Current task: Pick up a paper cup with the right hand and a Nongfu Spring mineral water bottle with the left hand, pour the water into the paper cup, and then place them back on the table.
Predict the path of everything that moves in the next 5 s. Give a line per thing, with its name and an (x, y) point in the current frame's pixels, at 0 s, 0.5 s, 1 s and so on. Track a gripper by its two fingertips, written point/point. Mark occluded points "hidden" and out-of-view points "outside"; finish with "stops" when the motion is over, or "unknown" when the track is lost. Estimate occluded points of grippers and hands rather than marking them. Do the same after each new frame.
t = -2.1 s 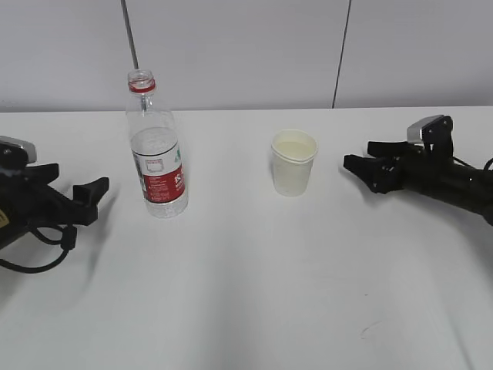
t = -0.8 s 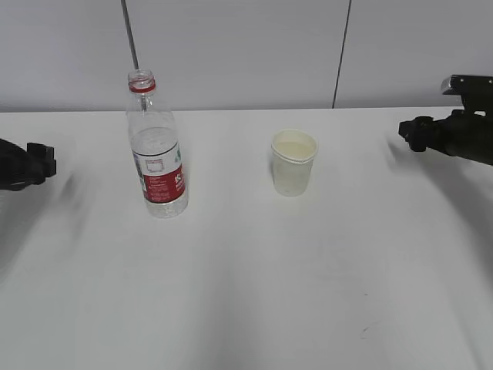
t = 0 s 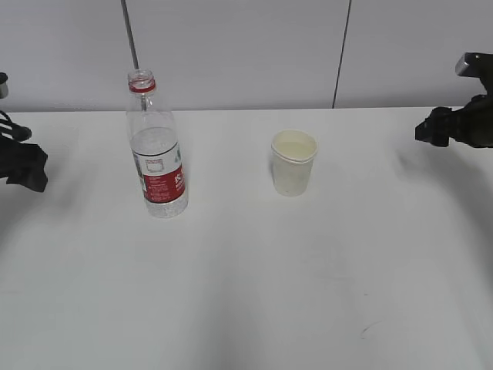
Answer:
robot's left gripper: outside/(37, 180) outside/(3, 182) outside outside outside outside outside stops
robot's right gripper: (419, 134)/(452, 135) (413, 125)/(445, 128) (418, 98)/(451, 102) (416, 91)/(447, 95) (420, 79)/(452, 83) (425, 54)/(458, 58) (425, 51)/(458, 55) (424, 52)/(457, 56) (420, 82)/(452, 87) (442, 104)/(480, 107) (469, 147)/outside

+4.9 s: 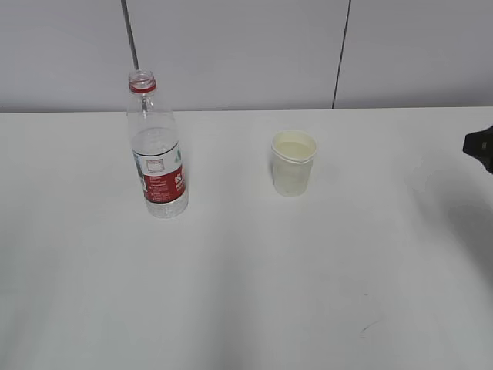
robot's right gripper: (465, 140)/outside (465, 185)/outside (480, 209)/outside outside outside outside outside outside outside outside outside

